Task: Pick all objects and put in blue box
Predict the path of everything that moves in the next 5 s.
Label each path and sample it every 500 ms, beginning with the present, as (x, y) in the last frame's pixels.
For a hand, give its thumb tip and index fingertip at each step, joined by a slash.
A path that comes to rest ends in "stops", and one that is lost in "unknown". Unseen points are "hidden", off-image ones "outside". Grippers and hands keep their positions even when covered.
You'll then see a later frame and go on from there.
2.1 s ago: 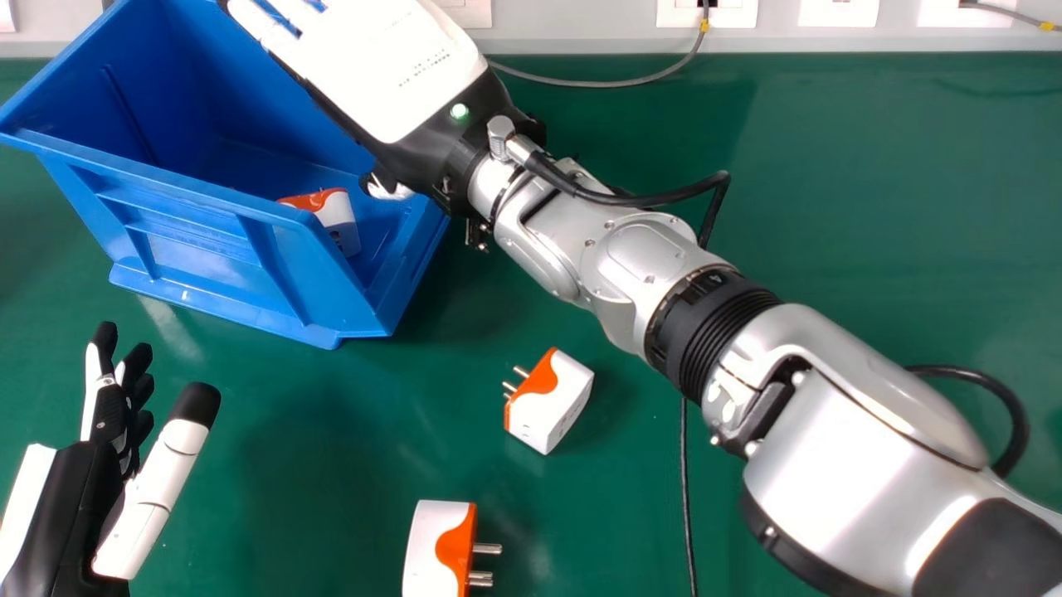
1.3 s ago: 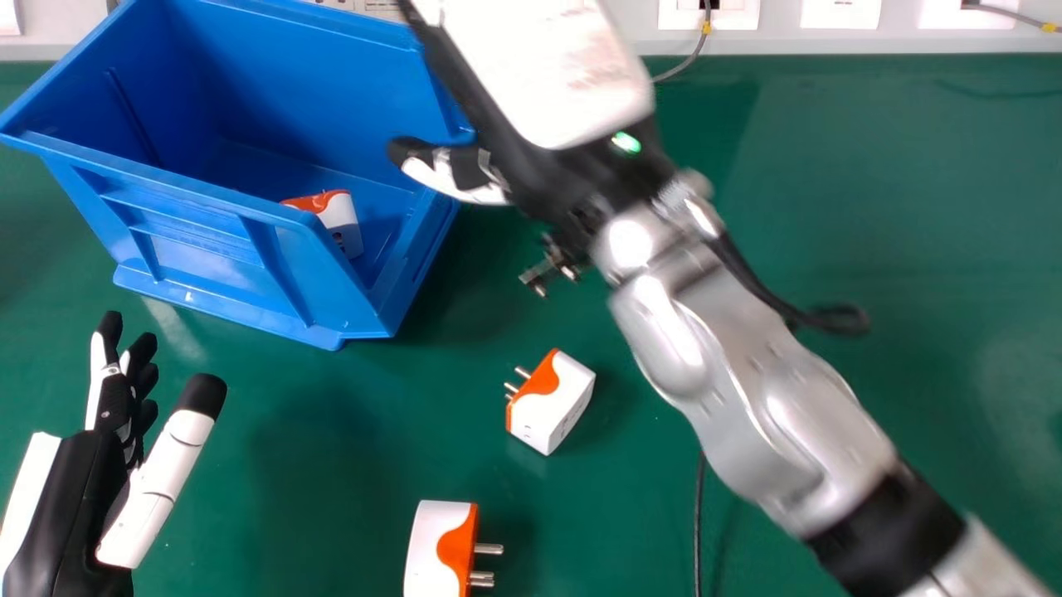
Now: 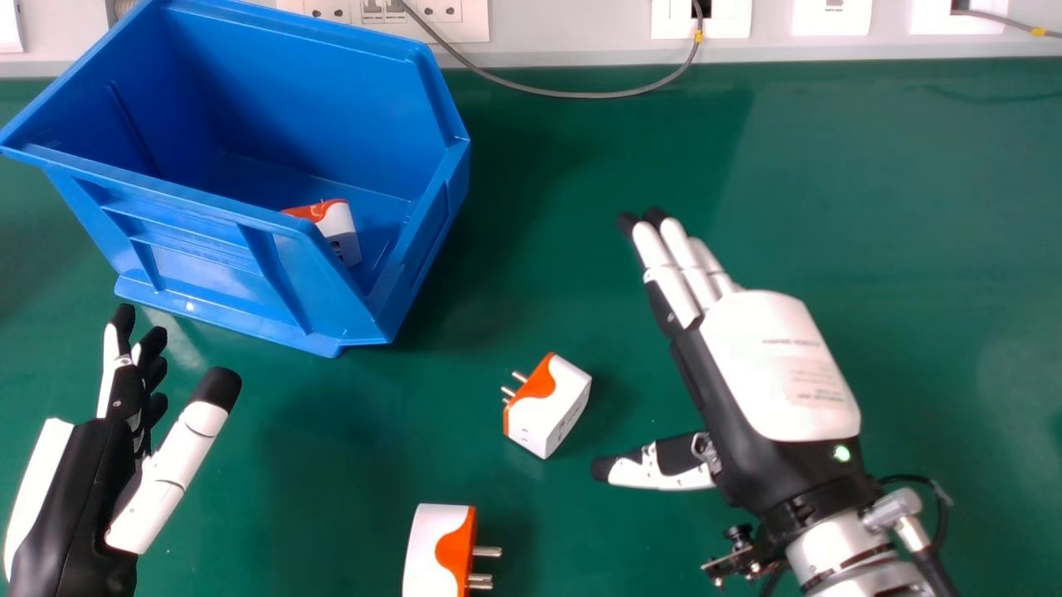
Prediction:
white and orange plug adapter: (548, 403) (548, 403) (548, 403) (548, 403) (548, 403) (548, 403) (548, 403) (549, 407) (556, 409) (551, 364) (544, 308)
right robot hand: (599, 469)/(626, 221) (574, 495)/(572, 267) (564, 497)/(521, 294) (578, 484)/(483, 314) (596, 482)/(471, 349) (616, 478)/(473, 383) (599, 458)/(491, 393) (589, 453)/(510, 397) (587, 450)/(520, 401) (576, 407)/(514, 352) (561, 354)/(506, 291)

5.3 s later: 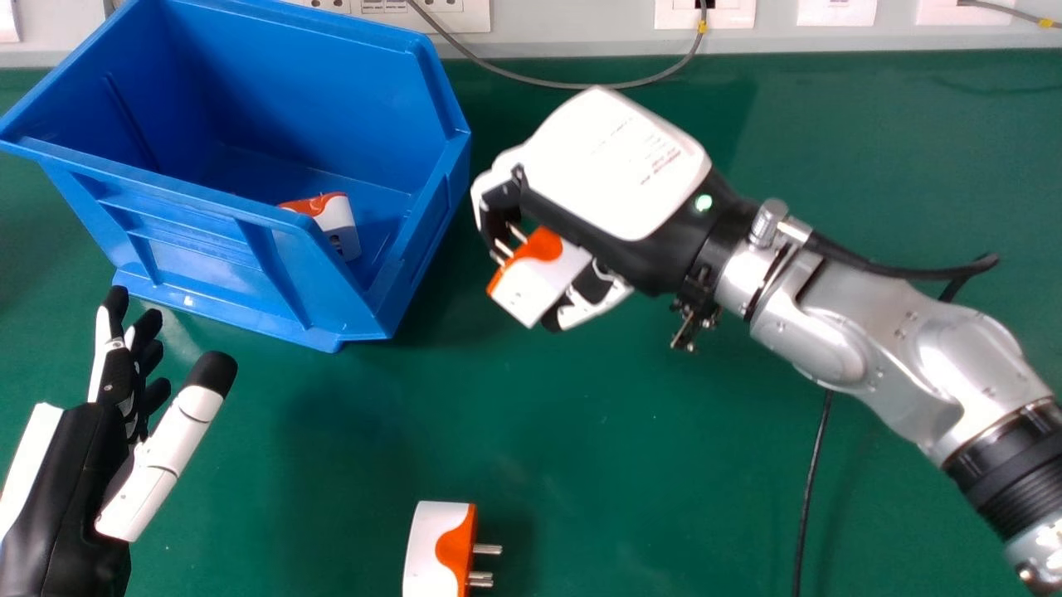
white and orange plug adapter: (539, 274) (466, 180) (386, 124) (349, 113) (342, 128) (340, 133) (339, 142) (321, 156) (285, 170) stops
white and orange plug adapter: (322, 227) (322, 227) (322, 227) (322, 227) (322, 227) (322, 227) (322, 227) (311, 229) (306, 239) stops
left robot hand: (219, 360)/(118, 292) (230, 364)/(126, 300) (232, 368)/(126, 306) (231, 370)/(124, 306) (233, 370)/(124, 304) (237, 370)/(126, 304) (244, 373)/(133, 308) (247, 372)/(134, 304) (249, 367)/(134, 299) (247, 363)/(134, 296) (245, 358)/(133, 294)
right robot hand: (553, 322)/(501, 254) (481, 232)/(426, 157) (411, 173)/(350, 94) (378, 160)/(318, 78) (371, 174)/(314, 92) (370, 180)/(314, 96) (367, 190)/(315, 106) (385, 199)/(275, 55) (378, 213)/(242, 8) (383, 226)/(277, 0) (392, 239)/(328, 0)

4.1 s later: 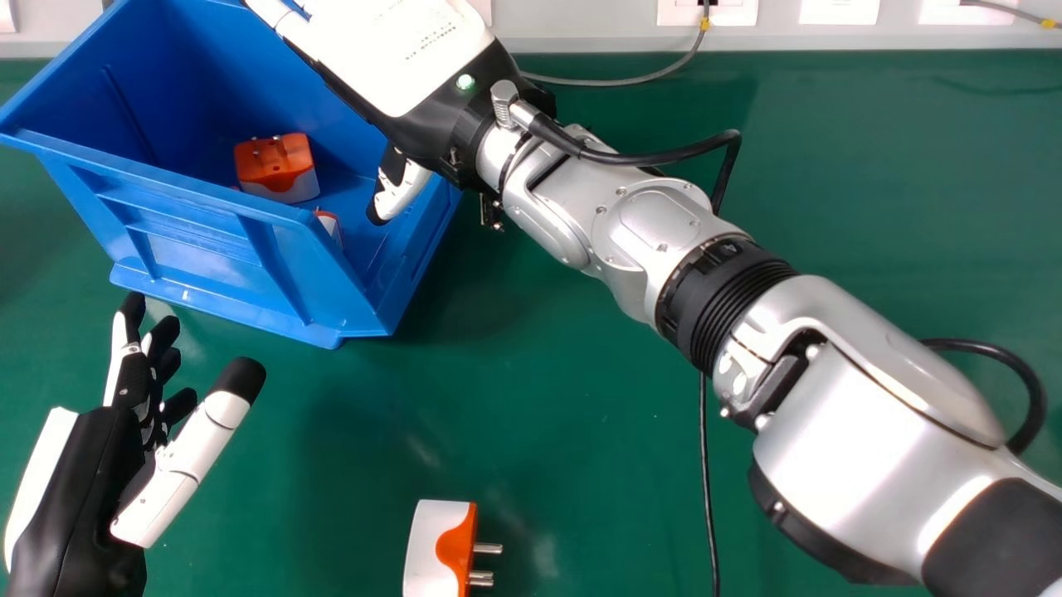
left robot hand: (249, 366)/(134, 298) (247, 362)/(134, 296) (245, 358)/(133, 293) (242, 358)/(131, 295) (240, 371)/(128, 305) (242, 385)/(128, 316) (241, 390)/(125, 320) (241, 392)/(122, 321) (240, 387)/(121, 316) (239, 384)/(121, 313) (235, 379)/(119, 311)
right robot hand: (375, 216)/(236, 0) (385, 228)/(287, 0) (394, 241)/(338, 0) (432, 299)/(418, 31) (485, 446)/(506, 158) (489, 563)/(500, 309) (489, 584)/(434, 391) (486, 595)/(396, 451) (477, 595)/(393, 472) (472, 595)/(390, 482) (464, 595)/(380, 480)

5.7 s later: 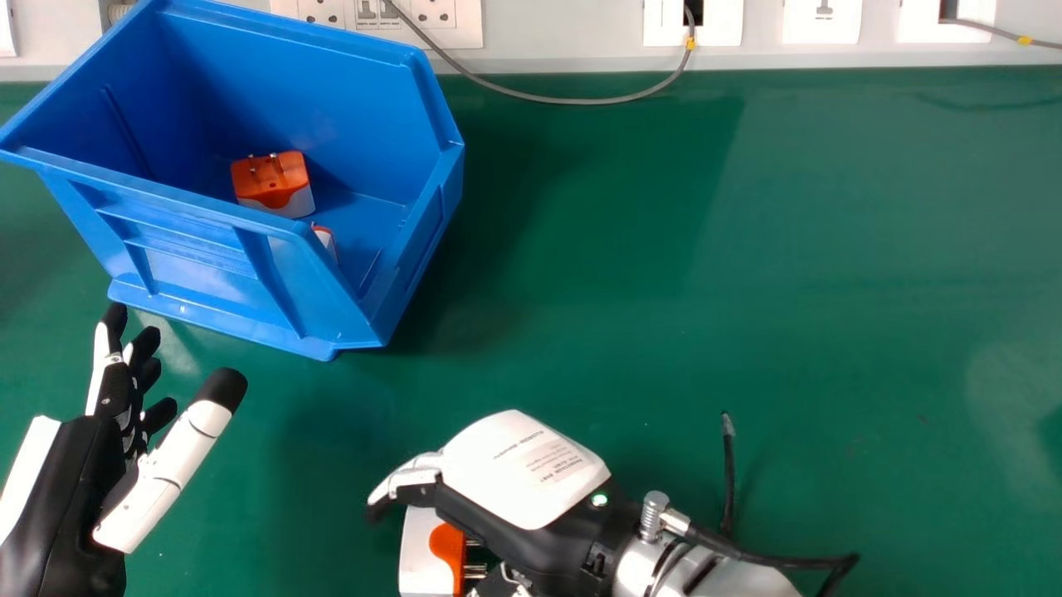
white and orange plug adapter: (438, 554) (438, 565) (436, 544) (432, 507) (430, 442) (455, 371) (476, 247) (398, 187) (321, 127) (300, 108) (316, 117)
left robot hand: (231, 376)/(116, 308) (231, 376)/(116, 308) (232, 373)/(118, 306) (234, 370)/(120, 303) (234, 370)/(121, 301) (234, 370)/(121, 303) (235, 370)/(121, 303) (241, 370)/(128, 303) (247, 370)/(135, 302) stops
right robot hand: (451, 595)/(372, 516) (443, 595)/(381, 559) (436, 595)/(384, 532) (425, 585)/(384, 481) (410, 529)/(383, 412) (429, 457)/(410, 341) (448, 325)/(434, 212) (381, 269)/(356, 154) (314, 212)/(278, 96) (300, 192)/(259, 79) (322, 197)/(279, 89)

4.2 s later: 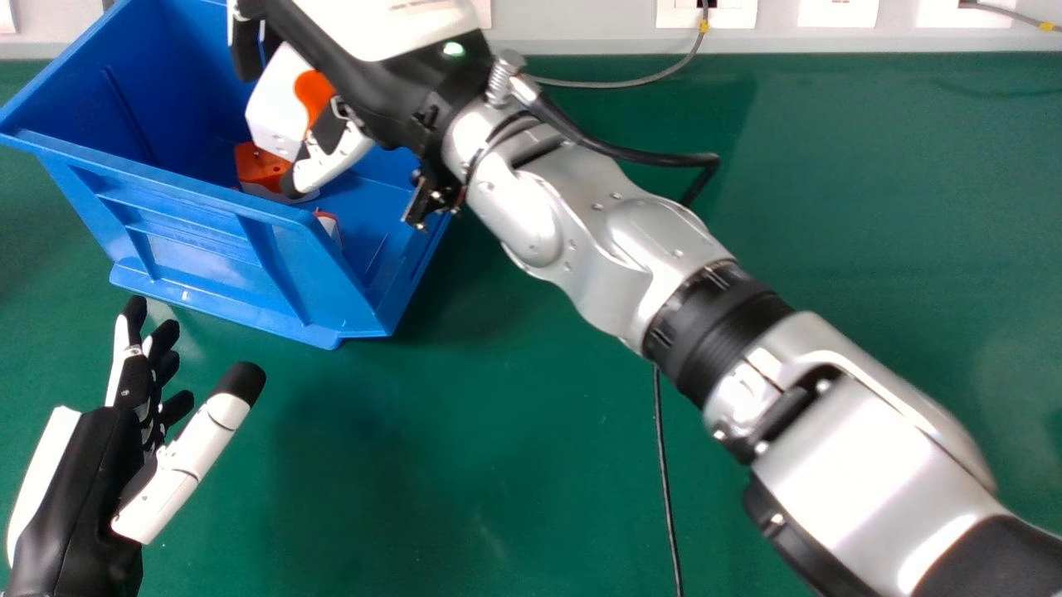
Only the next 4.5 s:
white and orange plug adapter: (290, 103) (306, 112) (322, 121) (338, 129) (349, 171) (355, 196) stops
white and orange plug adapter: (305, 242) (305, 242) (305, 242) (305, 242) (235, 217) (192, 202) stops
right robot hand: (287, 189)/(247, 73) (309, 194)/(267, 83) (331, 199)/(287, 93) (353, 204)/(307, 103) (351, 204)/(271, 39) (346, 204)/(243, 0) (366, 202)/(289, 0) (461, 234)/(456, 38) (583, 323)/(677, 132) (685, 318)/(767, 187)

